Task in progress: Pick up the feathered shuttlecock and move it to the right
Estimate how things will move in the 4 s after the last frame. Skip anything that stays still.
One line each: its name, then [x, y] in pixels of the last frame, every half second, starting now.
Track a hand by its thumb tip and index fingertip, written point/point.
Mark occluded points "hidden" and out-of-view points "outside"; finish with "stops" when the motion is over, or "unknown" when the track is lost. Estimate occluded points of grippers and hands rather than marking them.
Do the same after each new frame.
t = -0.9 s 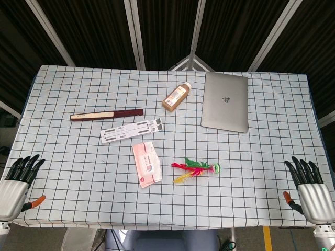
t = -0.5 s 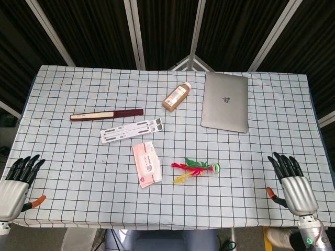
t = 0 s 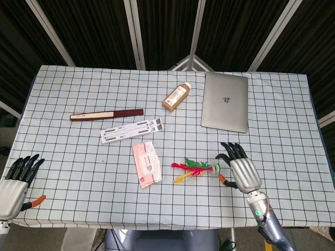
colorful feathered shuttlecock: [197, 169] [197, 169] [197, 169] [197, 170] [197, 166] [200, 154] [217, 152] [234, 158] [237, 161]
right robot hand: [219, 175]/[216, 158] [192, 169]/[189, 158] [188, 164]/[186, 156] [186, 164]/[184, 159] [187, 161]/[186, 160] [200, 151]/[199, 150] [224, 150]/[222, 149] [236, 151]/[234, 150] [240, 152]/[237, 151]

